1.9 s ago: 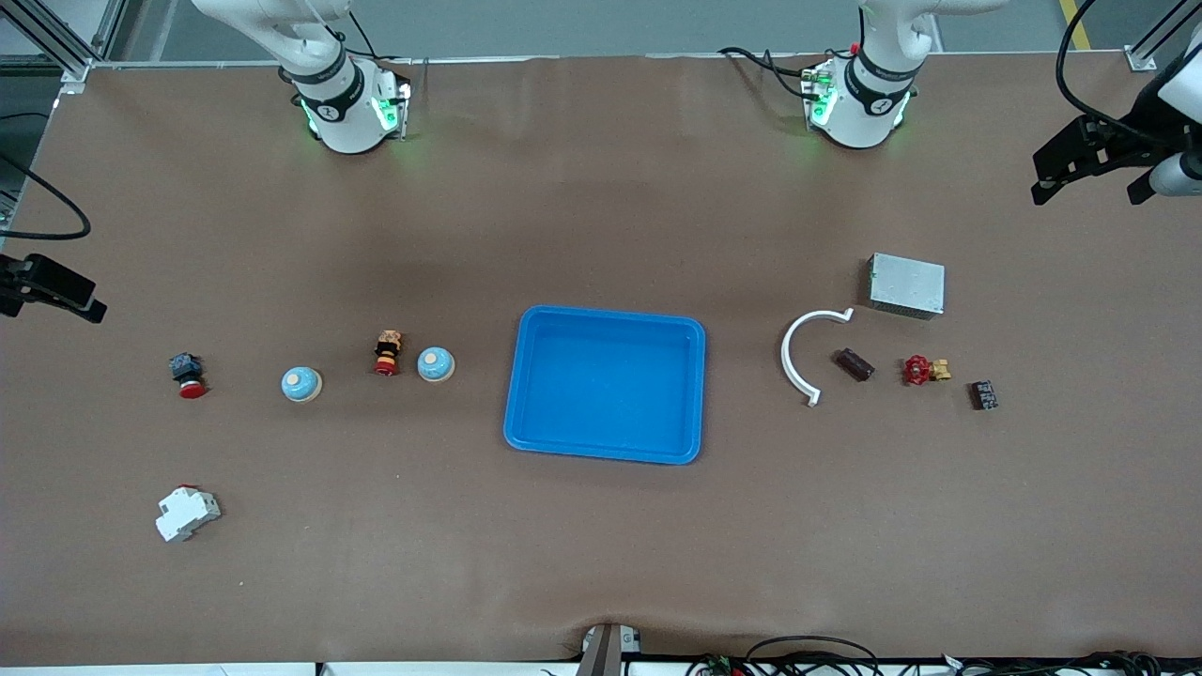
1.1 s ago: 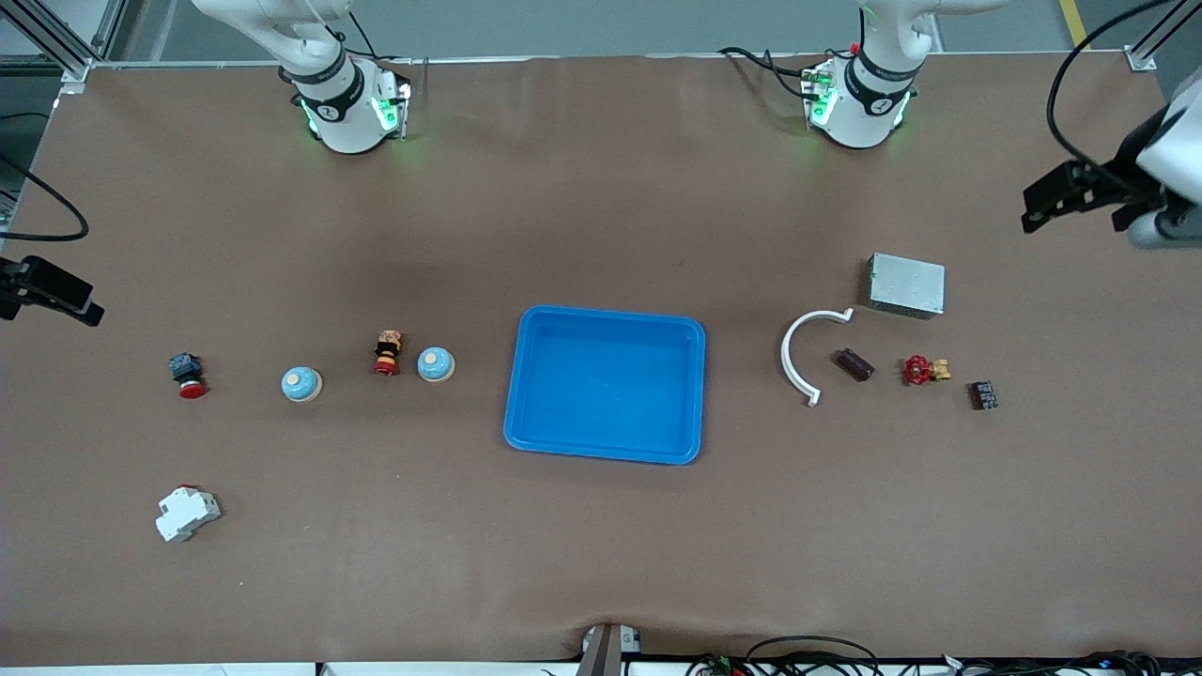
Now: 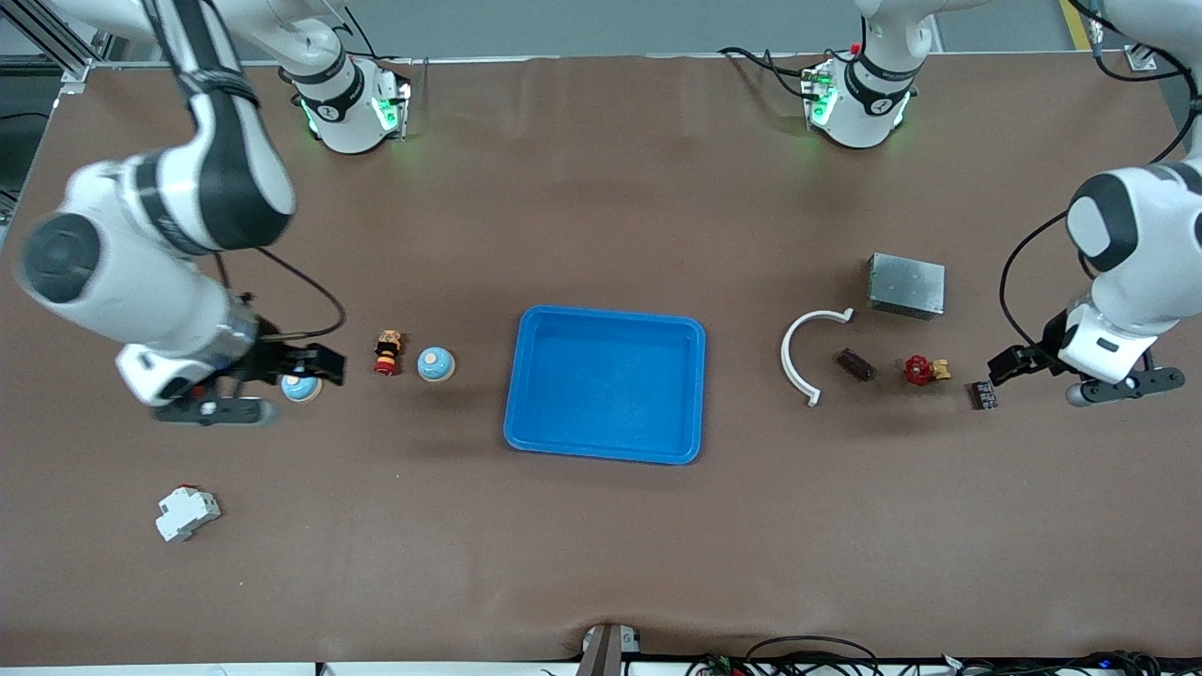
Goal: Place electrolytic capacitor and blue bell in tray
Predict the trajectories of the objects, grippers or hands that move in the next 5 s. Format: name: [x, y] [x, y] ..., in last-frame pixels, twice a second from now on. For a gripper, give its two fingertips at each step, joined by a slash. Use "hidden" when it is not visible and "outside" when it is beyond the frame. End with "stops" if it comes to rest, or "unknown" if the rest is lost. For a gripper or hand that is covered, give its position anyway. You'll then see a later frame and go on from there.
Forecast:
short black electrolytic capacitor: [982, 394] [982, 394] [982, 394] [989, 392] [985, 388] [960, 387] [934, 385] [892, 384] [842, 382] [789, 378] [727, 366]
robot's left gripper: [996, 382]/[1050, 372] [974, 404]/[1019, 393] [977, 407]/[1020, 396] [985, 401]/[1013, 395] [992, 399]/[1009, 395] [988, 400]/[1006, 397] [944, 396]/[961, 390] [882, 400]/[898, 391] [839, 403]/[854, 394] [782, 389]/[796, 378] [722, 374]/[736, 363]
robot's right gripper: [281, 378]/[342, 378] [337, 359]/[393, 358] [367, 375]/[420, 373] [383, 373]/[435, 370] [388, 364]/[439, 361] [410, 364]/[459, 360] [409, 365]/[458, 362] [409, 361]/[456, 358] [411, 364]/[458, 360] stops

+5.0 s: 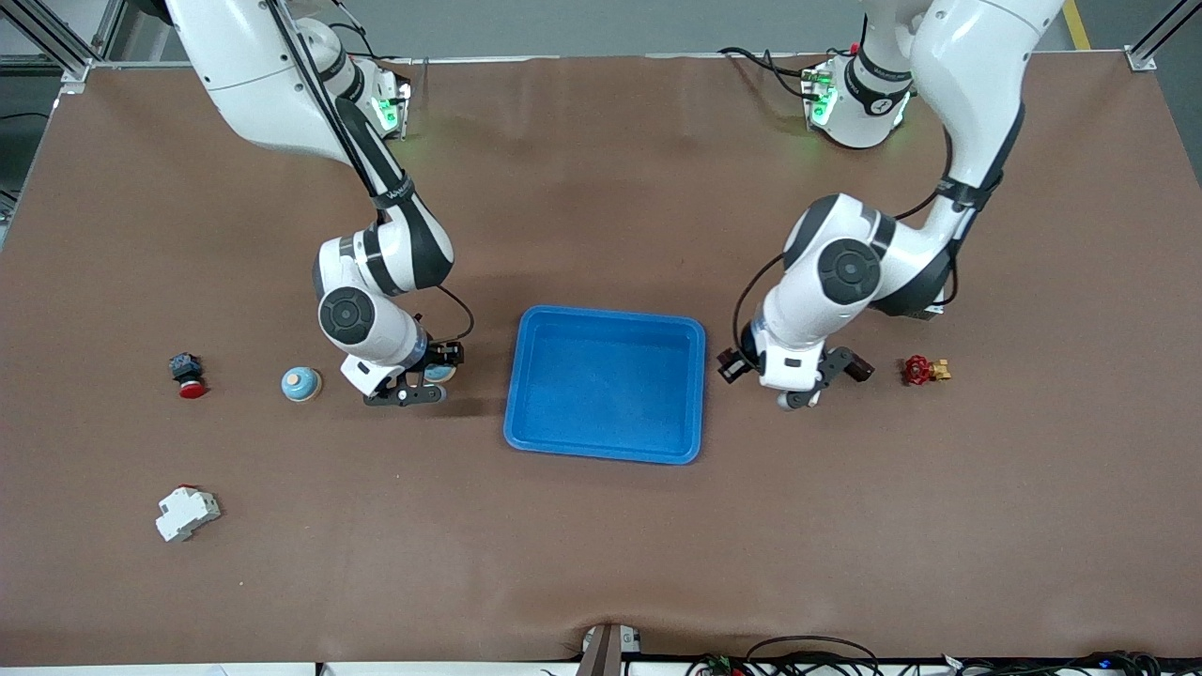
blue bell: [436, 364] [451, 348] [507, 341] [533, 351] [546, 364] [551, 368] [556, 369] [565, 362] stops
short black electrolytic capacitor: [731, 366] [676, 363] [663, 366] [661, 369] [666, 364] [662, 367] stops
long dark brown electrolytic capacitor: [855, 364] [855, 364] [855, 364] [855, 364] hidden hidden [855, 364] [855, 364] [857, 367] [825, 371] [748, 377]
robot's left gripper: [727, 375]/[740, 363] [673, 369]/[685, 357] [666, 367]/[678, 355] [655, 389]/[684, 359] [757, 405]/[794, 366] [845, 389]/[884, 352] [861, 374]/[889, 345] [849, 371]/[874, 346] [854, 370]/[866, 358] [829, 382]/[842, 369] [730, 383]/[741, 368]
robot's right gripper: [420, 364]/[453, 361] [423, 346]/[459, 344] [484, 332]/[521, 335] [516, 341]/[553, 345] [530, 356]/[565, 360] [532, 361]/[566, 365] [540, 363]/[574, 366] [550, 355]/[584, 357] [544, 349]/[593, 351] [451, 320]/[510, 314] [324, 348]/[383, 330]

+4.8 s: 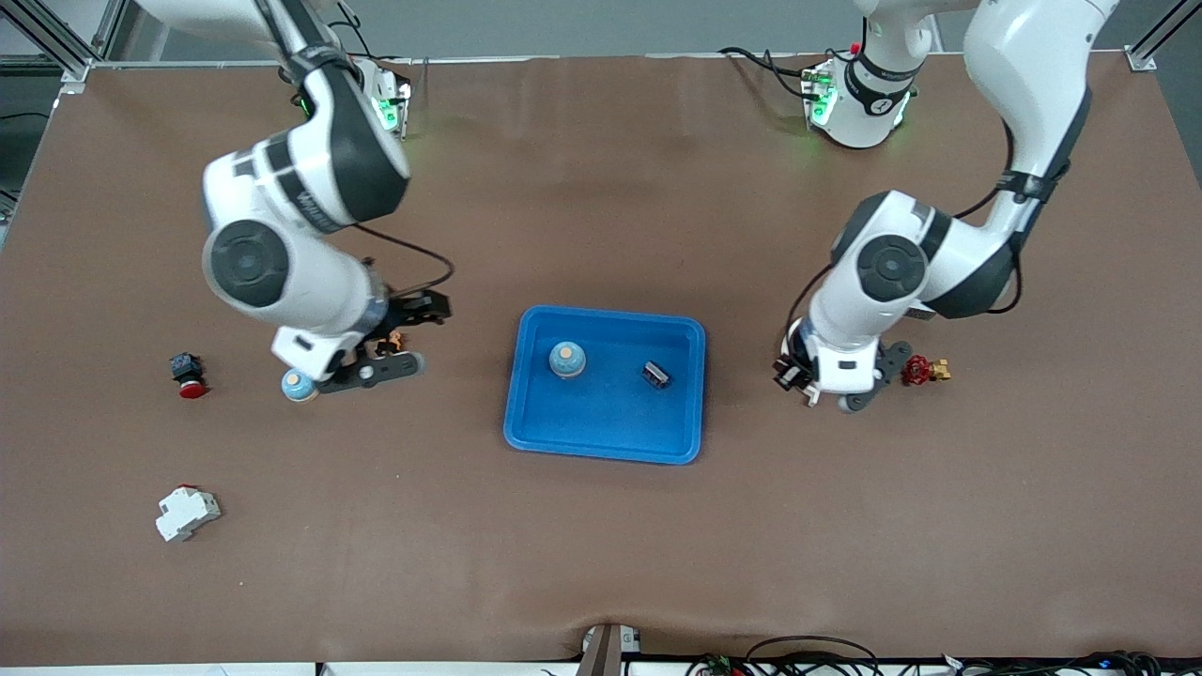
long dark brown electrolytic capacitor: [791, 372] [704, 382] [639, 389] [634, 390] stops
robot's left gripper: [785, 381]/[798, 367] [681, 389]/[691, 373] [627, 394]/[637, 380] [623, 392]/[632, 378] [613, 409]/[638, 373] [653, 419]/[691, 381] [746, 391]/[801, 358] [886, 352]/[956, 330] [992, 323]/[1071, 306] [1037, 290]/[1120, 274] [1059, 241]/[1148, 232]
robot's right gripper: [377, 332]/[437, 318] [292, 356]/[351, 335] [236, 387]/[291, 358] [236, 400]/[284, 368] [257, 396]/[302, 364] [268, 384]/[311, 353] [274, 387]/[315, 356] [271, 392]/[313, 363] [274, 396]/[316, 367] [279, 394]/[316, 369] [285, 394]/[313, 374]

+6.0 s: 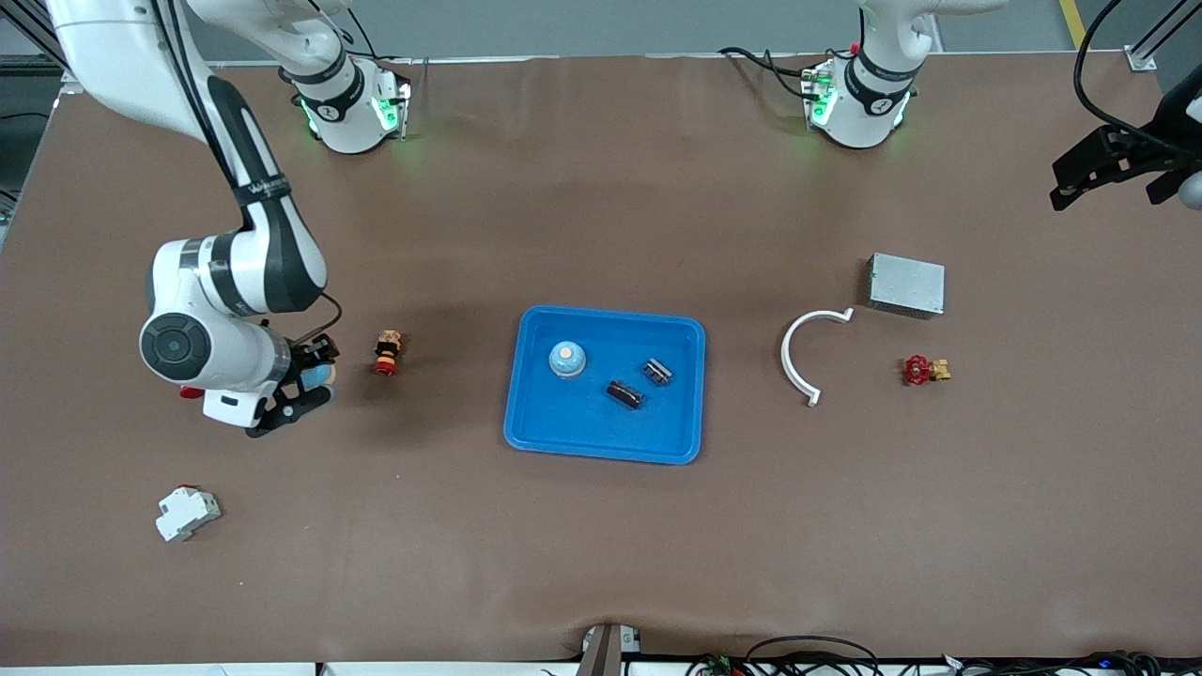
blue bell: [316, 376] [375, 385] [434, 394] [492, 403] [515, 406] [536, 409] [545, 408] stops
robot's right gripper: [294, 377]/[327, 360] [362, 371]/[402, 361] [429, 381]/[467, 376] [473, 396]/[509, 394] [510, 399]/[545, 397] [521, 405]/[556, 403] [532, 402]/[566, 400] [534, 402]/[570, 400] [520, 389]/[571, 385] [459, 313]/[519, 310] [361, 233]/[431, 231]

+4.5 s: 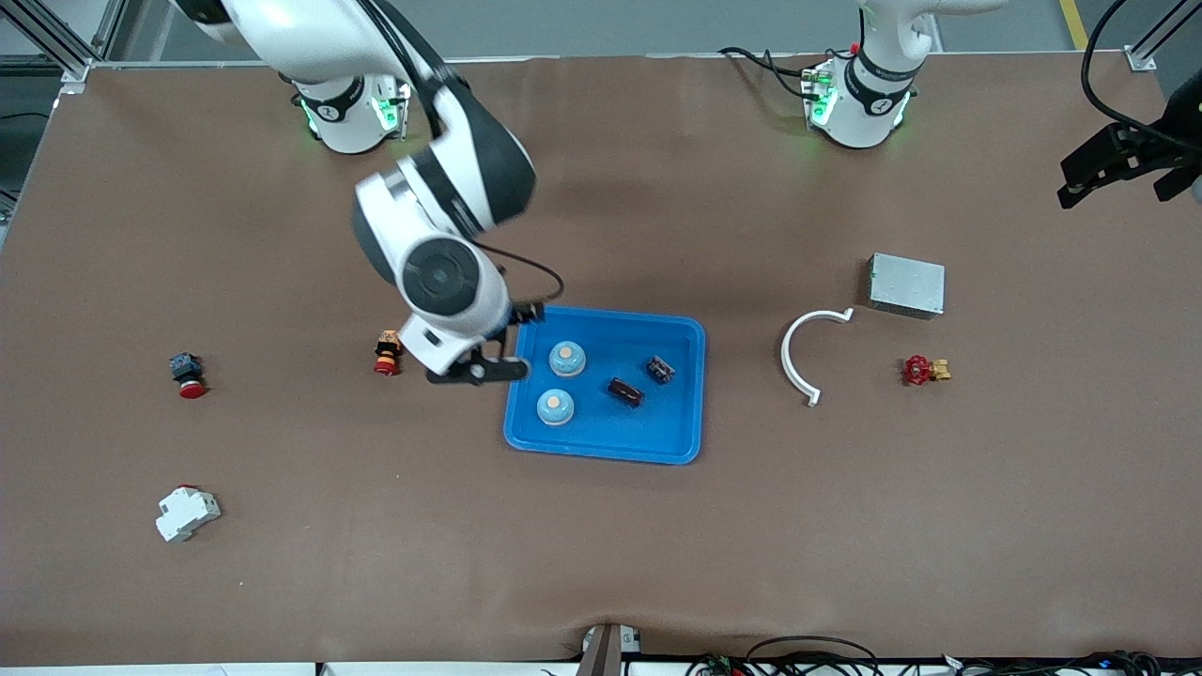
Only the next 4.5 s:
robot's left gripper: [1065, 202]/[1153, 194] [1065, 202]/[1153, 195] [1065, 202]/[1154, 195] [1063, 202]/[1152, 195] [1064, 202]/[1153, 195] [1066, 202]/[1154, 194] [1066, 199]/[1155, 191] [1063, 197]/[1152, 189] [1033, 203]/[1116, 198] [1018, 207]/[1101, 204]
robot's right gripper: [467, 322]/[526, 319] [368, 236]/[437, 234] [285, 195]/[359, 191] [226, 204]/[299, 203] [184, 248]/[254, 249] [156, 264]/[229, 266] [97, 274]/[173, 277] [53, 273]/[130, 276] stops

